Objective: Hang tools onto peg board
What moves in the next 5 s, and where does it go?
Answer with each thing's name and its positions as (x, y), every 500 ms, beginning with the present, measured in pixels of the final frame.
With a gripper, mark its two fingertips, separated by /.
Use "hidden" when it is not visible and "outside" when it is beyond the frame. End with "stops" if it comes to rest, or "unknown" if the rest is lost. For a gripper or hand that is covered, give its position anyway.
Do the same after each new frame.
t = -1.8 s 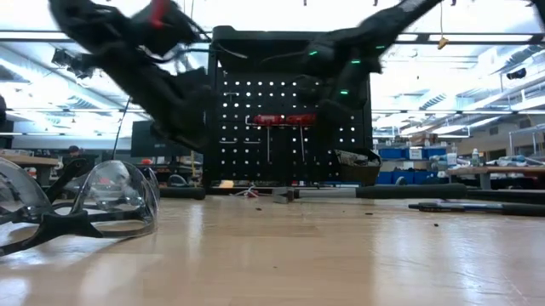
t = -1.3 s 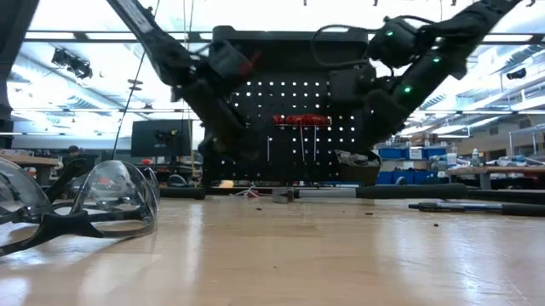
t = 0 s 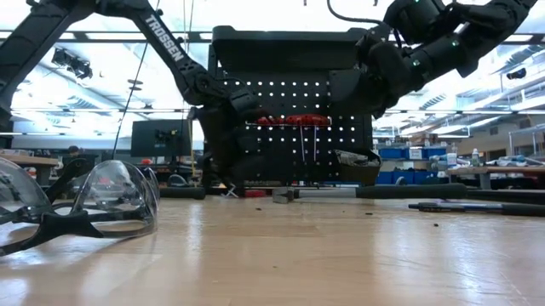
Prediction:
metal pegboard hook: (230, 192) (217, 192) (210, 194) stops
robot's left gripper: (234, 199)/(238, 200) (229, 191)/(229, 191) (257, 141)/(257, 141) (282, 125)/(282, 125) (287, 118)/(287, 118) (284, 122)/(284, 122) (282, 126)/(282, 126) (276, 134)/(276, 134) (276, 134)/(276, 134) (276, 134)/(276, 134) (287, 116)/(291, 115)
robot's right gripper: (330, 113)/(330, 114) (328, 108)/(328, 108) (357, 129)/(358, 129) (395, 175)/(401, 176) (379, 190)/(385, 190) (375, 192)/(380, 192) (382, 198)/(388, 198) (381, 201)/(387, 201) (382, 201)/(383, 200) (390, 206)/(390, 206) (381, 141)/(383, 144)

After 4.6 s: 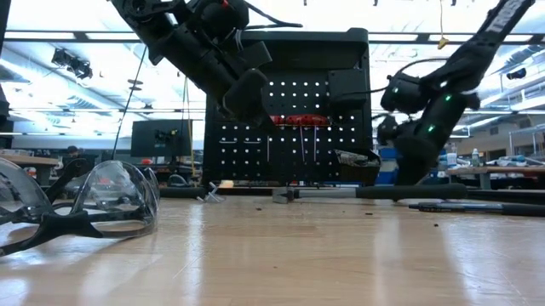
robot's left gripper: (276, 134)/(276, 134) (289, 118)/(295, 117) (280, 161)/(285, 162) (308, 128)/(312, 128) (301, 118)/(304, 118) (288, 104)/(290, 103) (281, 119)/(281, 119) (280, 121)/(280, 121) (281, 119)/(281, 119) (279, 121)/(280, 121) (278, 124)/(278, 124)
robot's right gripper: (394, 199)/(394, 199) (380, 133)/(382, 138) (381, 125)/(382, 130) (363, 121)/(366, 125) (367, 183)/(371, 183) (367, 192)/(373, 193) (360, 198)/(371, 200) (366, 186)/(384, 189) (364, 201)/(380, 203) (370, 209)/(371, 209) (373, 203)/(373, 203)

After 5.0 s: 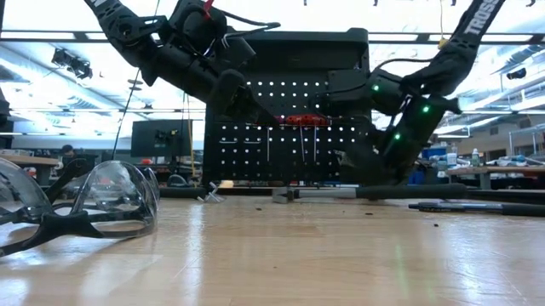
red T-handle hex key: hidden (335, 196) (335, 196) (335, 196) (314, 182) (299, 132) (284, 115) (283, 117) (284, 121) (284, 127) (284, 129)
robot's left gripper: (278, 124)/(278, 124) (266, 130)/(267, 129) (257, 138)/(258, 137) (256, 141)/(256, 140) (255, 142)/(255, 141) (253, 139)/(254, 138) (233, 109)/(233, 108) (232, 114)/(232, 113) stops
robot's right gripper: (373, 203)/(373, 203) (357, 178)/(357, 178) (336, 169)/(346, 173) (337, 207)/(345, 208) (326, 186)/(327, 186) (295, 126)/(295, 126) (280, 112)/(280, 112) (282, 116)/(282, 116) (284, 123)/(284, 123) (284, 127)/(286, 128) (279, 128)/(286, 129)

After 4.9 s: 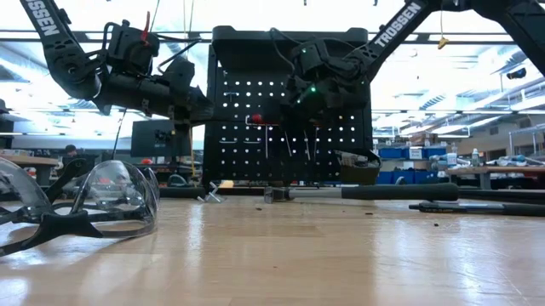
robot's left gripper: (232, 117)/(232, 116) (231, 119)/(232, 118) (229, 123)/(229, 122) (228, 134)/(228, 133) (232, 137)/(232, 135) (231, 137)/(232, 136) (233, 133)/(234, 132) (229, 131)/(230, 130) (227, 134)/(228, 134) (216, 154)/(219, 154) (211, 165)/(208, 167)
robot's right gripper: (280, 128)/(287, 129) (278, 130)/(285, 130) (282, 129)/(289, 129) (318, 147)/(325, 148) (323, 155)/(329, 154) (340, 167)/(342, 166) (322, 158)/(325, 158) (310, 147)/(312, 148) (330, 170)/(332, 169) (320, 168)/(322, 168) (308, 159)/(309, 159)

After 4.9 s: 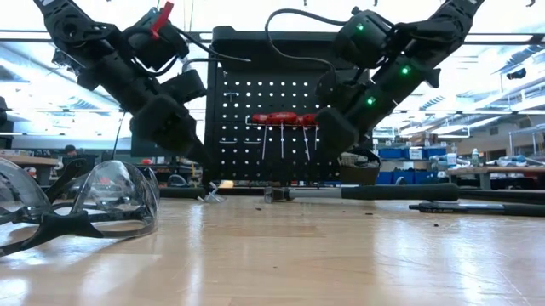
metal pegboard hook: (210, 194) (210, 194) (212, 194) (221, 193) (231, 176) (244, 132) (253, 111) (263, 101) (272, 102) (274, 110) (272, 103)
robot's left gripper: (211, 164)/(209, 165) (216, 179)/(215, 184) (215, 186)/(213, 191) (223, 185)/(223, 185) (228, 168)/(228, 168) (235, 106)/(235, 106) (246, 76)/(246, 76) (253, 66)/(253, 66) (258, 73)/(258, 73) (253, 82)/(254, 87) (254, 80)/(253, 92)
robot's right gripper: (312, 162)/(313, 161) (306, 159)/(307, 159) (307, 160)/(308, 160) (306, 159)/(307, 159) (303, 157)/(304, 157) (283, 126)/(287, 123) (265, 117)/(271, 115) (266, 121)/(272, 119) (275, 137)/(275, 137) (271, 139)/(271, 140) (262, 112)/(262, 113)

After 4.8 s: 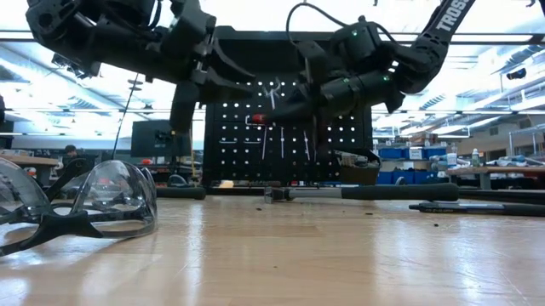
metal pegboard hook: (272, 104) (272, 103) (272, 102) (274, 101) (276, 95) (276, 92) (275, 91) (274, 90) (276, 90) (278, 89) (281, 89)
robot's left gripper: (254, 82)/(252, 93) (258, 88)/(257, 101) (272, 91)/(271, 107) (278, 101)/(278, 104) (265, 103)/(265, 107) (277, 83)/(278, 94) (284, 92)/(284, 93) (285, 92)/(285, 92) (259, 100)/(259, 100) (285, 100)/(285, 107) (288, 96)/(287, 116)
robot's right gripper: (264, 118)/(264, 120) (262, 114)/(262, 115) (262, 114)/(262, 115) (261, 112)/(262, 114) (262, 104)/(262, 106) (260, 99)/(261, 101) (260, 97)/(260, 101) (260, 88)/(261, 101) (263, 99)/(263, 99) (263, 93)/(263, 93) (262, 91)/(262, 91)

